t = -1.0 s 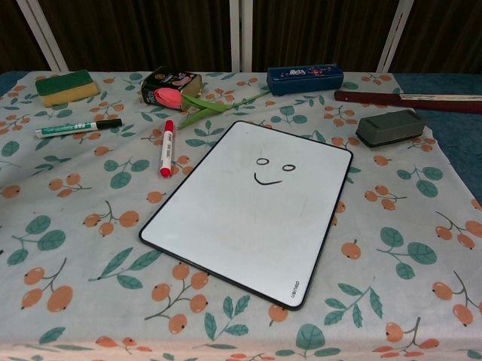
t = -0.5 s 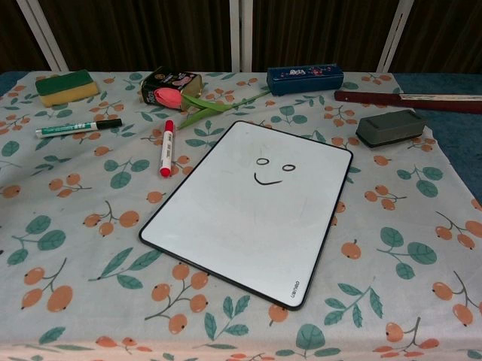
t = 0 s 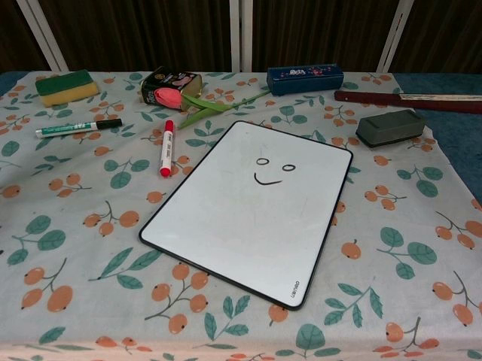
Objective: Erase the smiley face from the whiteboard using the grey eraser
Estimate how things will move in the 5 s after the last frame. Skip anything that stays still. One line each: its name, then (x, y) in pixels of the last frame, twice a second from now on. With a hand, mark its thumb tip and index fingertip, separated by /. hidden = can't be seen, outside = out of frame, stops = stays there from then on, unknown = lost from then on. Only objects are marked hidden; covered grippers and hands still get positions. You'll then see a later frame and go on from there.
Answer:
grey eraser: (390, 128) (390, 128) (390, 128) (389, 127) (384, 124) (366, 125) (317, 158) (290, 177) (270, 156) (261, 137) (270, 148)
right robot hand: outside (456, 137)/(422, 90) (413, 136)/(380, 92) (400, 138)/(371, 105) (392, 135)/(367, 112) (373, 136)/(350, 111) (328, 170)/(298, 143) (301, 188)/(269, 162) (280, 166)/(252, 141) (271, 147)/(245, 122) (279, 157)/(253, 132)

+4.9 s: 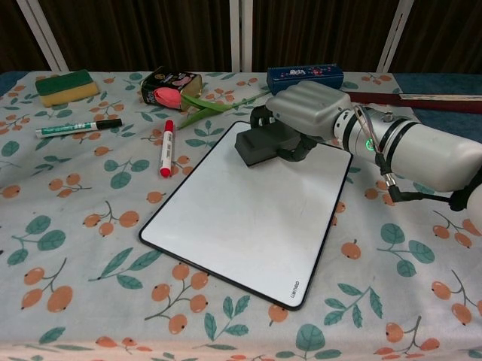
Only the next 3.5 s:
grey eraser: (269, 143) (273, 166) (289, 193) (349, 130) (409, 120) (426, 135) (424, 143) (423, 144)
right robot hand: (278, 153)/(252, 128) (284, 176)/(254, 150) (302, 202)/(267, 178) (361, 141)/(328, 114) (416, 131)/(389, 105) (434, 146)/(404, 115) (443, 153)/(400, 98) outside

